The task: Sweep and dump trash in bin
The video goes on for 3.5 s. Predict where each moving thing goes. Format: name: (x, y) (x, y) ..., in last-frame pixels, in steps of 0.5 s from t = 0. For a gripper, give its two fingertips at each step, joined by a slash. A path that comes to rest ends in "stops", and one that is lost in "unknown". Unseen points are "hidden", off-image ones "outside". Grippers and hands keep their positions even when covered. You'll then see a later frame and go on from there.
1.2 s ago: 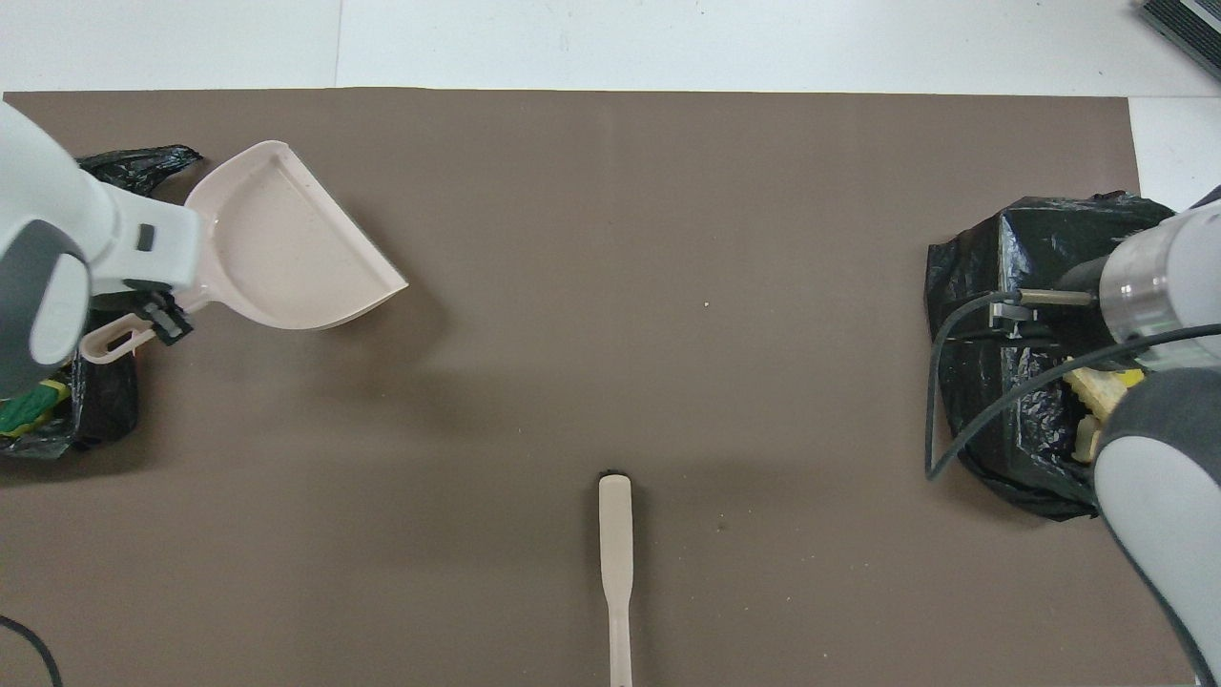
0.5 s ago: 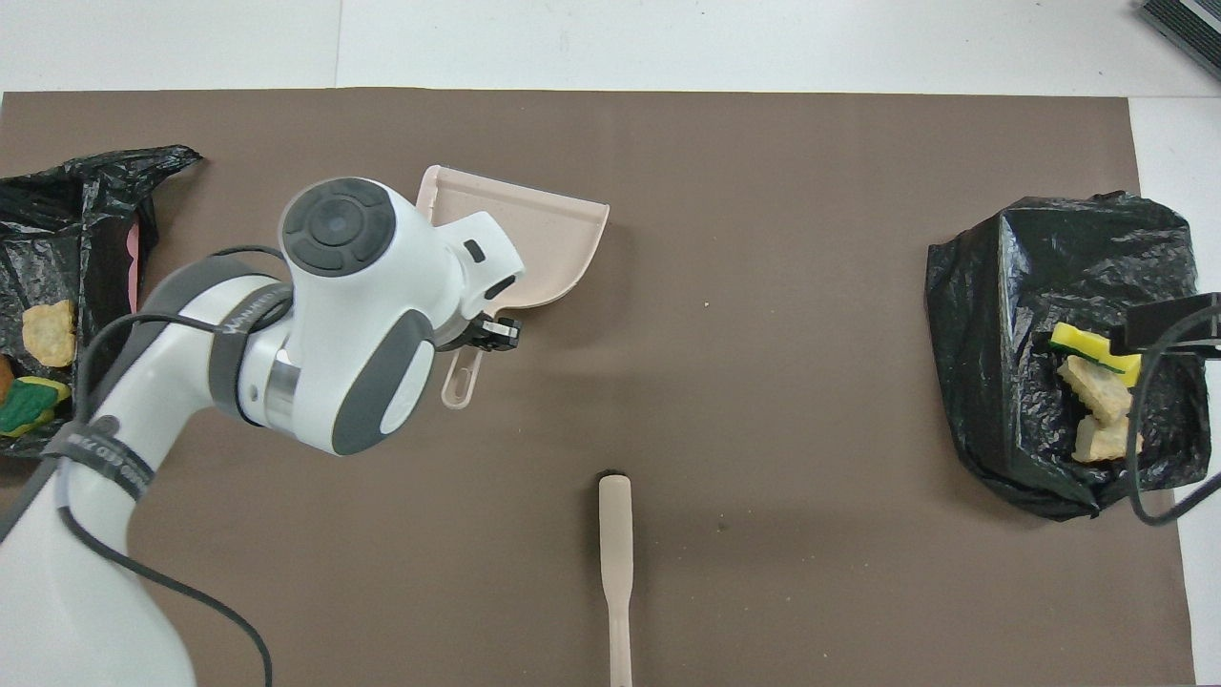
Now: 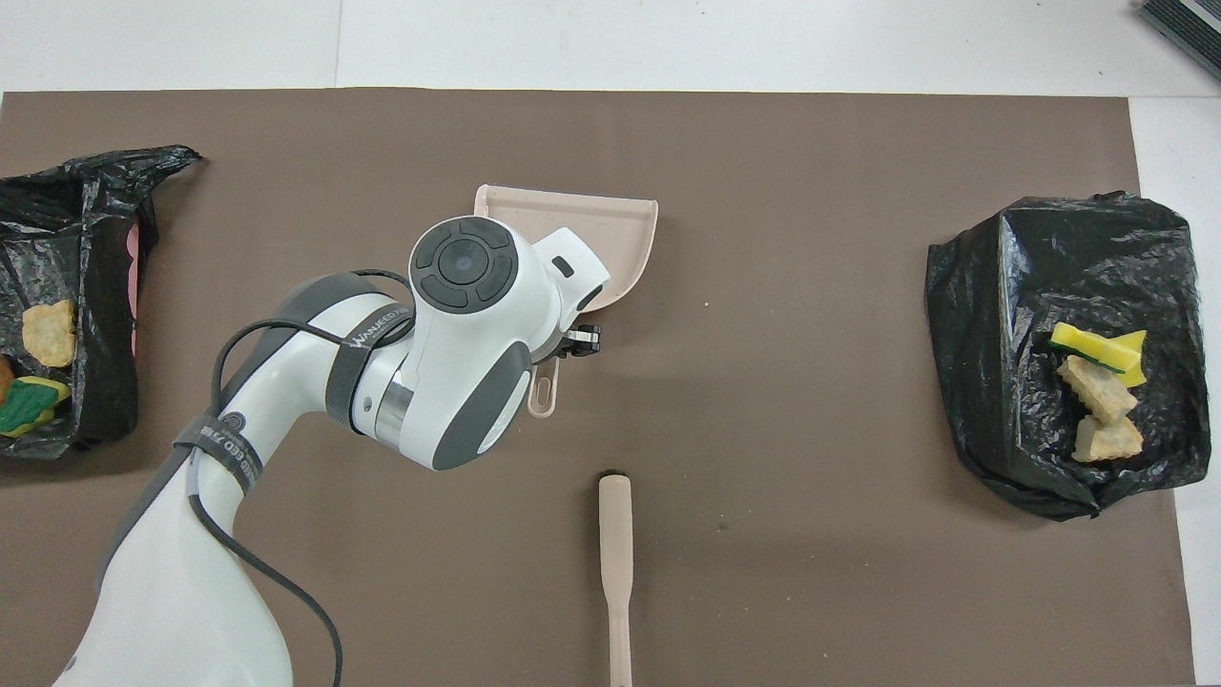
beige dustpan: (561, 265) (586, 277) (599, 281) stops
robot's left gripper: (562, 346)/(537, 345) (600, 353)/(576, 353) (611, 343)/(556, 344) (485, 315)/(404, 315) (271, 321)/(172, 312) (117, 346)/outside (90, 336)/outside (88, 343)/outside
robot's right gripper: outside outside/(1205, 374) outside/(1205, 374) outside/(1136, 375) outside/(1137, 375) outside/(1125, 376) outside/(1113, 377) outside/(1126, 377)

